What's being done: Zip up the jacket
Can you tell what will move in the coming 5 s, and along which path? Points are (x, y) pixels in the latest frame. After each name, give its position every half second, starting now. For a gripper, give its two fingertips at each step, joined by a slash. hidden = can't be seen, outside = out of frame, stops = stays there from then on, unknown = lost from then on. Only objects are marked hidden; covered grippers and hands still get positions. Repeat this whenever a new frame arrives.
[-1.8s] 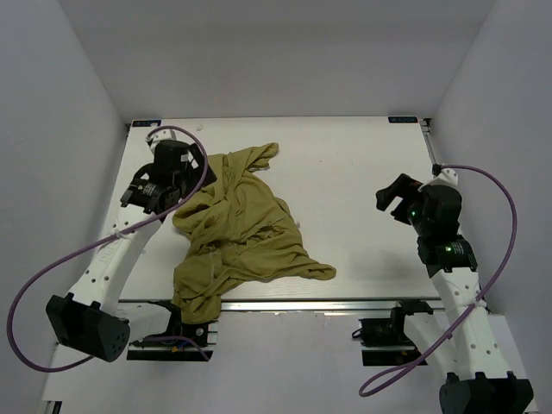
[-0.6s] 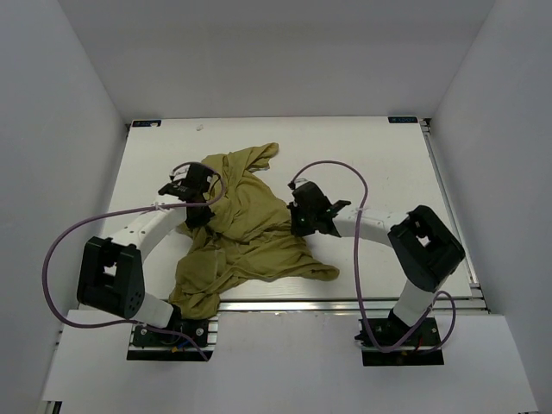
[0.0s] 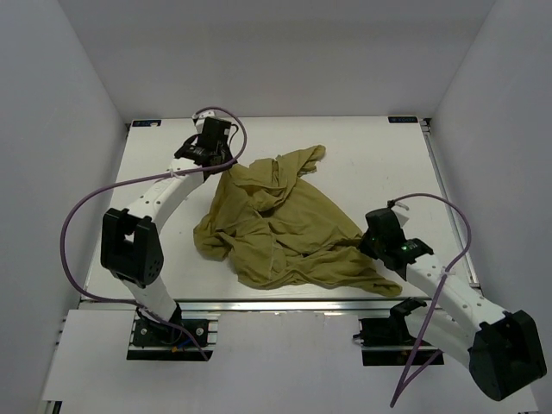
olive green jacket: (284, 229) (274, 227) (270, 226) (269, 224) (269, 223) (273, 199) (279, 195) (281, 200) stops
robot's left gripper: (224, 163)/(224, 163) (181, 189)/(181, 189) (183, 174)/(183, 174) (186, 165)/(186, 165) (186, 164)/(186, 164) (188, 138)/(188, 138) (187, 168)/(187, 168) (174, 182)/(190, 174) (182, 199)/(204, 183) (208, 254)/(230, 240) (232, 241)/(232, 241)
robot's right gripper: (362, 244)/(362, 244) (333, 203)/(357, 208) (315, 141)/(336, 146) (312, 142)/(321, 145) (319, 154)/(322, 155) (322, 92)/(322, 92) (354, 176)/(366, 179) (358, 167)/(383, 174) (324, 204)/(347, 206) (345, 269)/(371, 276) (339, 299)/(367, 301)

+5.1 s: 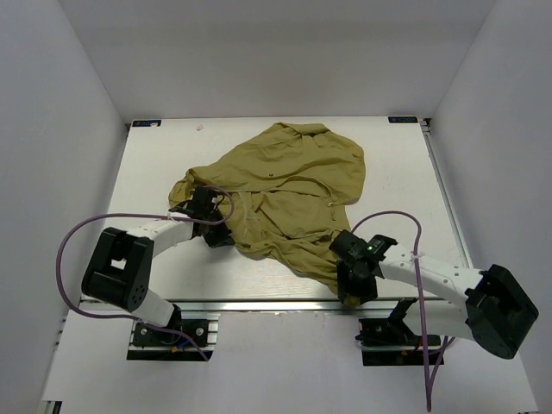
olive green jacket: (283, 200) (281, 192) (280, 191) (278, 191) (278, 191) (282, 185) (299, 186) (300, 186) (296, 183) stops
robot's left gripper: (232, 242)/(232, 242) (210, 215)/(210, 215) (200, 217)/(200, 217) (189, 186)/(212, 174) (220, 226)/(243, 214) (229, 202)/(250, 190) (235, 149)/(253, 142) (223, 161)/(245, 154) (252, 203)/(275, 197) (262, 220)/(283, 213) (250, 232)/(273, 226)
robot's right gripper: (343, 301)/(360, 302) (346, 256)/(346, 256) (363, 211)/(363, 211) (340, 193)/(352, 194) (318, 166)/(334, 166) (316, 184)/(331, 185) (316, 234)/(331, 235) (319, 224)/(336, 224) (311, 240)/(323, 238) (326, 254)/(326, 254) (342, 257)/(342, 257)

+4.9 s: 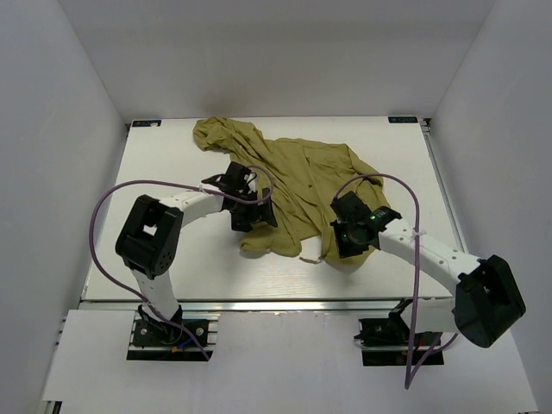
robot's left gripper: (252, 231)/(275, 225) (240, 230)/(265, 226) (236, 224)/(261, 220) (230, 224)/(255, 220) (228, 224)/(254, 221) (225, 228)/(251, 224) (226, 230)/(252, 225) (226, 230)/(252, 226) (222, 231)/(249, 227) (234, 229)/(260, 225) (273, 244)/(298, 246)
robot's right gripper: (341, 256)/(341, 256) (326, 244)/(338, 242) (309, 253)/(324, 253) (329, 253)/(329, 253) (324, 258)/(324, 258) (287, 268)/(306, 259) (302, 271)/(320, 266) (303, 275)/(320, 270) (305, 275)/(305, 275) (321, 257)/(321, 257) (333, 239)/(333, 239)

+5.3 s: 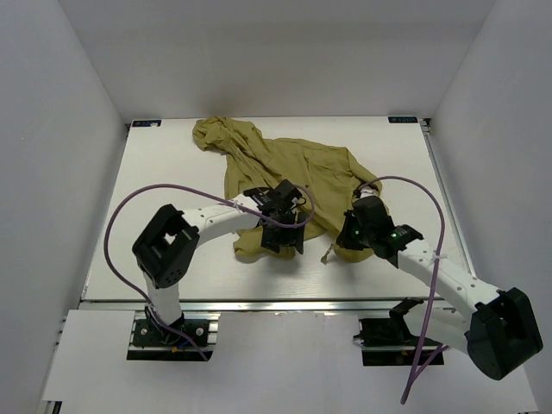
robot's left gripper: (279, 251)/(301, 251) (277, 253)/(293, 253) (284, 251)/(284, 251) (283, 239)/(283, 239) (287, 228)/(287, 228) (288, 228)/(288, 228) (288, 226)/(288, 226) (289, 225)/(289, 225) (289, 227)/(289, 227) stops
robot's right gripper: (338, 240)/(338, 240) (341, 244)/(341, 244) (343, 246)/(343, 246) (327, 243)/(327, 243) (309, 232)/(309, 232) (305, 231)/(305, 231) (301, 230)/(301, 230) (301, 231)/(301, 231) (300, 229)/(300, 229) (300, 227)/(300, 227) (299, 224)/(299, 224)

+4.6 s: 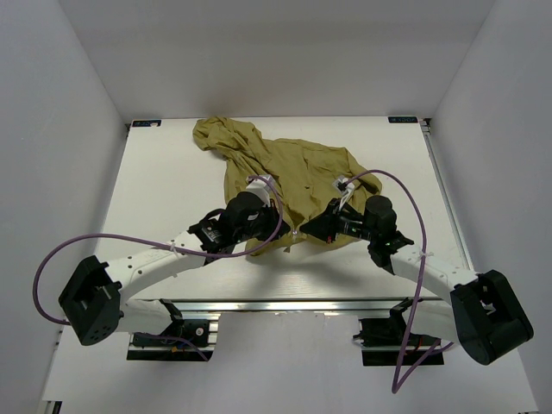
robot's left gripper: (289, 227)/(289, 227) (291, 230)/(291, 230) (294, 238)/(294, 238) (293, 240)/(293, 240) (294, 245)/(294, 245) (298, 253)/(298, 253) (283, 250)/(297, 256) (284, 265)/(301, 268) (291, 268)/(305, 266) (300, 259)/(308, 259) (305, 255)/(308, 256)
robot's right gripper: (300, 226)/(300, 226) (299, 223)/(299, 223) (298, 224)/(298, 224) (297, 239)/(298, 238) (297, 236)/(297, 236) (299, 226)/(299, 226) (300, 235)/(300, 235) (303, 242)/(303, 242) (304, 239)/(304, 239) stops

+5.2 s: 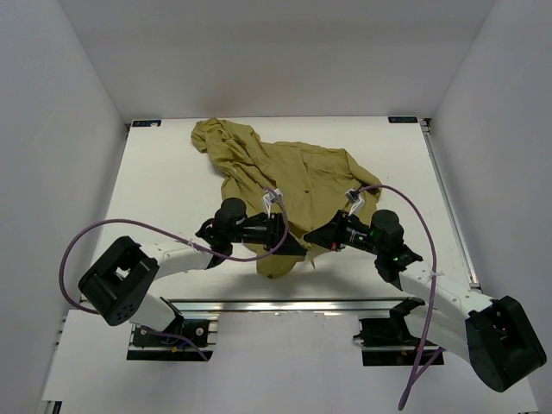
robot's left gripper: (304, 251)/(306, 252) (304, 253)/(304, 253) (302, 253)/(302, 253) (300, 257)/(300, 257) (298, 255)/(298, 255) (298, 254)/(298, 254) (299, 254)/(299, 254) (297, 255)/(297, 255) (290, 259)/(290, 259) (288, 261)/(288, 261) (268, 283)/(287, 285)
robot's right gripper: (304, 236)/(304, 236) (304, 235)/(304, 235) (300, 226)/(300, 226) (299, 232)/(303, 231) (308, 259)/(314, 253) (298, 273)/(306, 266) (297, 266)/(300, 263) (303, 266)/(303, 266) (294, 245)/(294, 245) (301, 271)/(301, 271) (313, 305)/(323, 297)

